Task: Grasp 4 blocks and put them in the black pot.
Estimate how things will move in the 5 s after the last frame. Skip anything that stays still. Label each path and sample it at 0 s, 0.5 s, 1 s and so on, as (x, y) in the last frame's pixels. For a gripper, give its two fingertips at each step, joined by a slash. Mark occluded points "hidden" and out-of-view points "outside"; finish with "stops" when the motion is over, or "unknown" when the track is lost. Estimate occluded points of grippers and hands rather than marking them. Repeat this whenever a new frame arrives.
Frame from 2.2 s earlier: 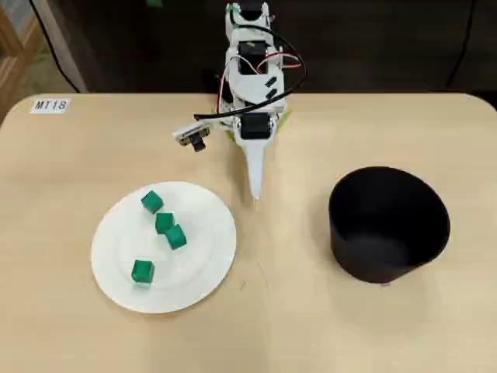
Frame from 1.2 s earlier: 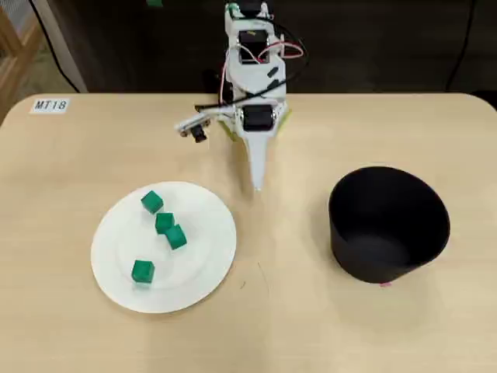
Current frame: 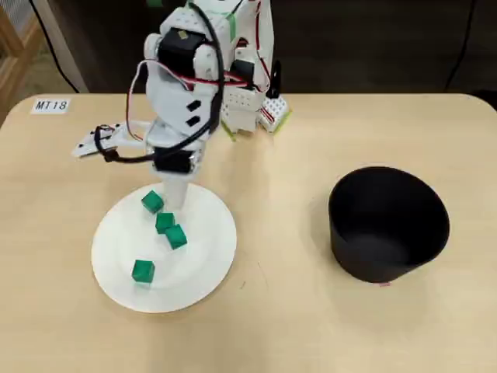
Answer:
green cube: (143, 271) (143, 271) (143, 271) (143, 271) (143, 271) (145, 267) (144, 259) (240, 232) (335, 206) (389, 197) (371, 213)
white gripper: (175, 209)/(178, 206) (164, 234)/(169, 221) (153, 259)/(160, 237) (142, 284)/(151, 253) (144, 286)/(152, 254) (141, 282)/(151, 257) (138, 270)/(149, 253) (242, 241)/(240, 226) (346, 213)/(331, 200) (403, 203)/(382, 190) (381, 205)/(371, 199)

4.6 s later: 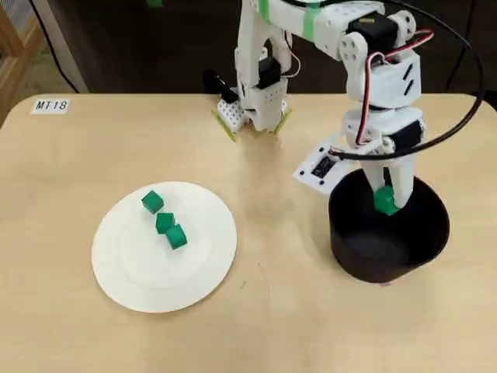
green cube: (387, 200) (367, 216) (363, 219) stops
green cube: (176, 236) (176, 236) (176, 236) (176, 236) (176, 236) (177, 237) (177, 237) (190, 236) (212, 233) (233, 231) (324, 201)
white gripper: (401, 207)/(380, 194) (375, 205)/(369, 201) (259, 193)/(258, 190) (196, 203)/(200, 201) (167, 225)/(185, 215) (156, 238)/(183, 221) (161, 240)/(188, 221) (181, 239)/(200, 221) (209, 239)/(219, 222) (237, 239)/(237, 224) (334, 208)/(320, 195)

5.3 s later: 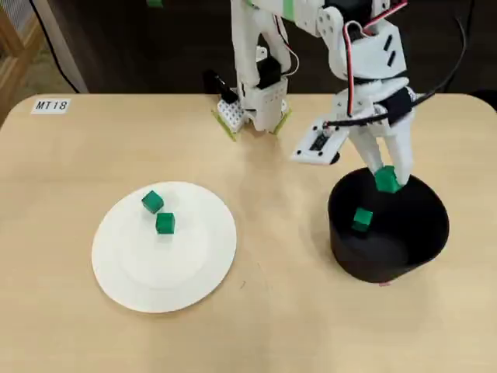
green cube: (388, 180) (390, 197) (399, 233) (401, 240) stops
white gripper: (403, 184)/(380, 174) (404, 204)/(382, 190) (377, 204)/(371, 200) (241, 188)/(242, 185) (181, 183)/(184, 180) (159, 209)/(166, 199) (156, 226)/(165, 208) (165, 237)/(171, 218) (156, 238)/(167, 209) (162, 244)/(172, 212) (161, 232)/(172, 213)

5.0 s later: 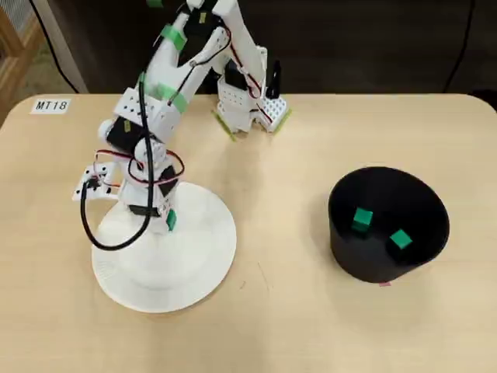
green cube: (166, 220) (163, 222) (252, 200) (382, 171) (390, 201) (389, 245) (394, 258) stops
white gripper: (161, 232)/(172, 213) (158, 235)/(169, 217) (258, 212)/(256, 196) (398, 178)/(374, 164) (405, 207)/(381, 194) (411, 215)/(379, 205) (340, 206)/(338, 203) (174, 166)/(177, 164) (160, 176)/(163, 174) (151, 195)/(165, 182) (141, 214)/(166, 190)

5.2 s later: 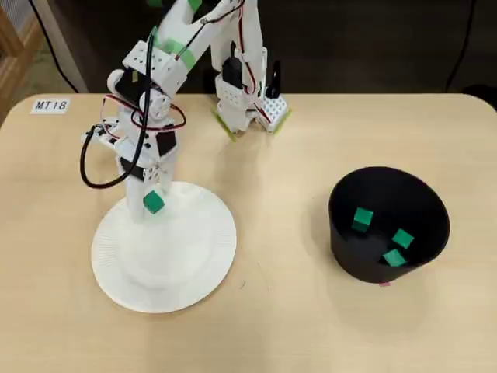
green cube: (152, 202) (154, 202) (154, 204) (236, 211) (362, 174) (377, 193) (366, 253) (358, 245) (350, 236) stops
white gripper: (137, 221)/(167, 194) (141, 217)/(166, 195) (143, 213)/(163, 196) (232, 220)/(237, 204) (367, 183)/(354, 172) (381, 200)/(368, 194) (388, 203)/(367, 204) (326, 193)/(316, 192) (265, 183)/(264, 180) (267, 188)/(266, 185) (268, 190)/(267, 187)

